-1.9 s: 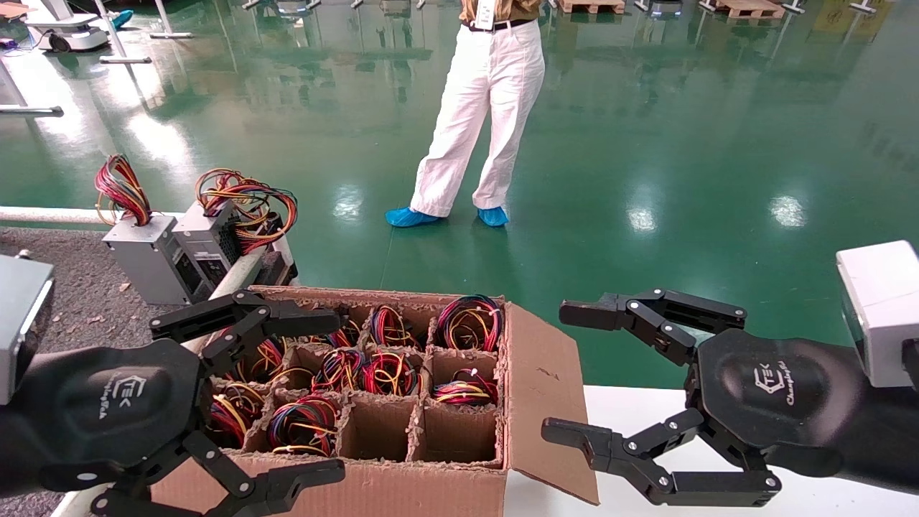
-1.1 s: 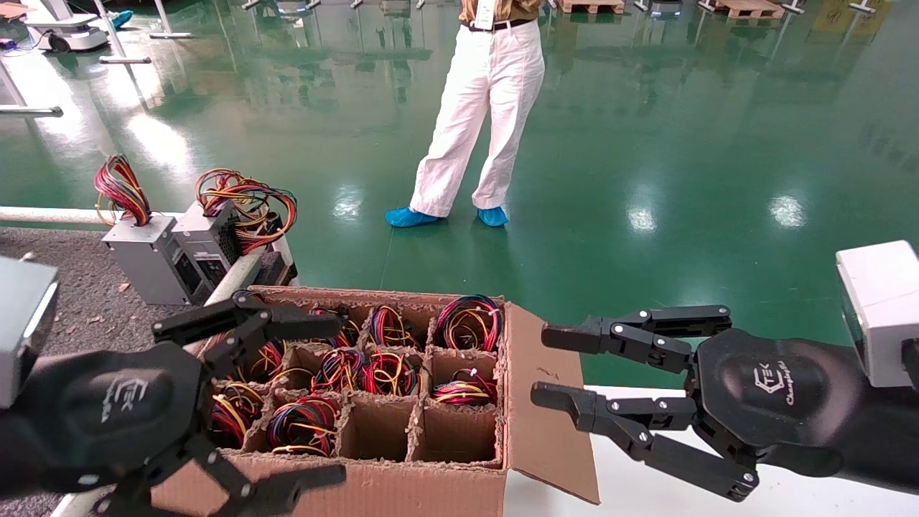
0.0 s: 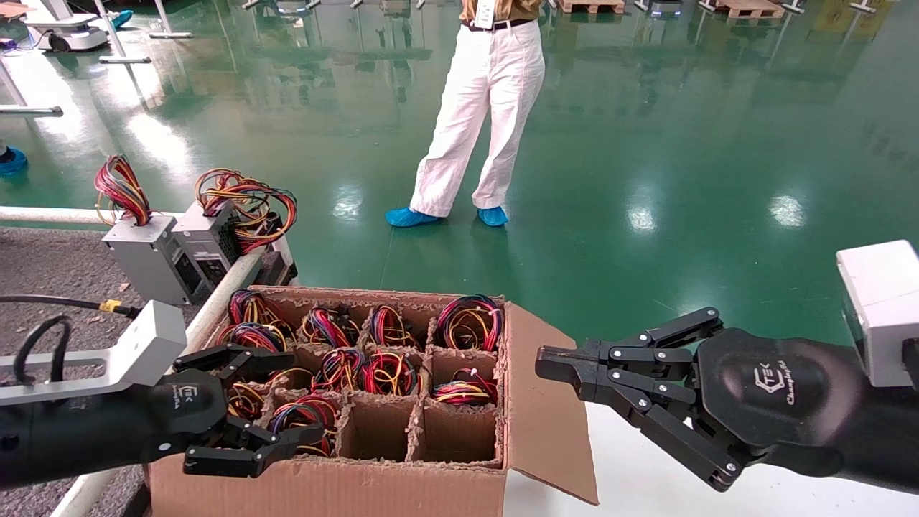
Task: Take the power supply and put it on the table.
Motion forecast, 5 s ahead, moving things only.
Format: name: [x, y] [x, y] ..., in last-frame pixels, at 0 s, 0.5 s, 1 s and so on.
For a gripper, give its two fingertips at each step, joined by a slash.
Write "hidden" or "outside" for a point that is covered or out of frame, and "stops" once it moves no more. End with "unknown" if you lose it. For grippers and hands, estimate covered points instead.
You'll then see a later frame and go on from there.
grey power supply with coloured cables: [303, 448] [303, 448] [303, 448] [303, 448] [301, 440] [290, 397] [267, 335] [218, 257] [159, 238] [188, 239] [146, 235]
left gripper: [293, 359]/[323, 431] [299, 383]/[322, 447] [301, 393]/[318, 429] [305, 401]/[310, 416] [296, 388]/[301, 399] [271, 308]/[276, 319] [230, 210]/[236, 222] [167, 106]/[174, 118] [119, 85]/[125, 97] [119, 84]/[124, 95] [87, 94]/[92, 105]
right gripper: [537, 358]/[534, 368] [538, 348]/[533, 378] [549, 325]/[535, 408] [563, 310]/[545, 434] [569, 306]/[550, 441] stops

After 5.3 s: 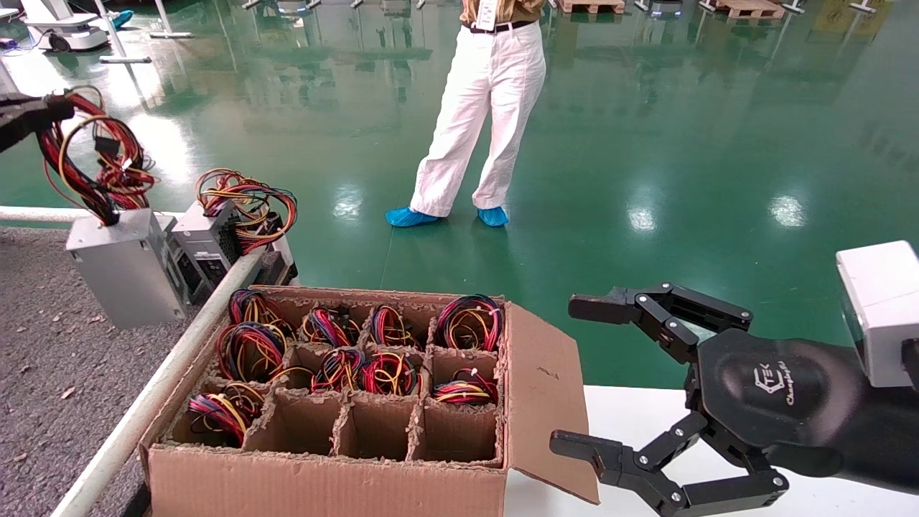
grey power supply with coloured cables: [121, 233] [130, 229] [144, 245] [159, 260] [160, 269] [157, 271] [158, 273] [159, 276] [167, 286] stops
left gripper: [67, 101]/[73, 111] [83, 111]/[88, 121] [106, 132]/[111, 142] [130, 153]/[137, 161] [138, 165]/[146, 174] [134, 169]/[142, 179] [124, 168]/[146, 183] [115, 165]/[152, 187] [95, 158]/[151, 188] [72, 106]/[140, 135] [96, 88]/[161, 123]

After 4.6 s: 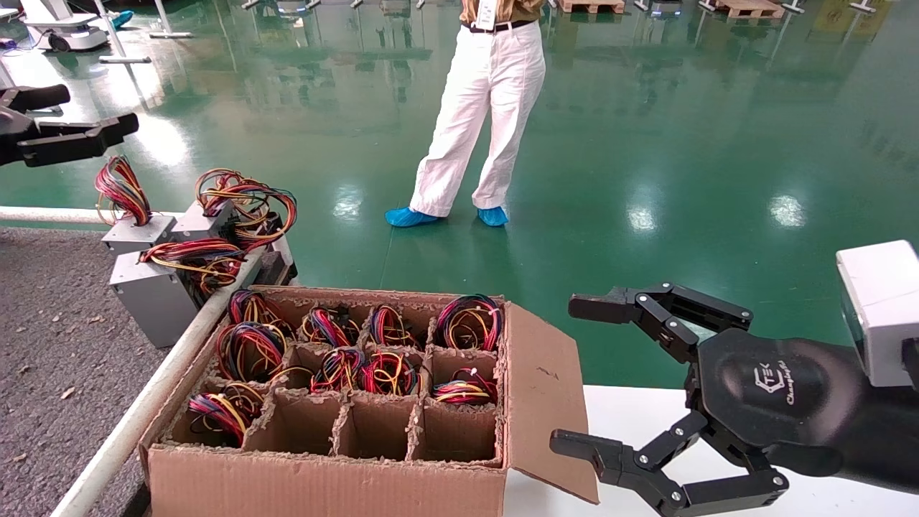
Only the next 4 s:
left gripper: [67, 93]/[138, 122] [103, 86]/[167, 124] [174, 125]/[227, 180] [248, 176]/[286, 254] [309, 270]/[323, 393] [345, 339]/[346, 498] [340, 329]/[344, 481] [339, 325]/[343, 474] [339, 325]/[343, 472]

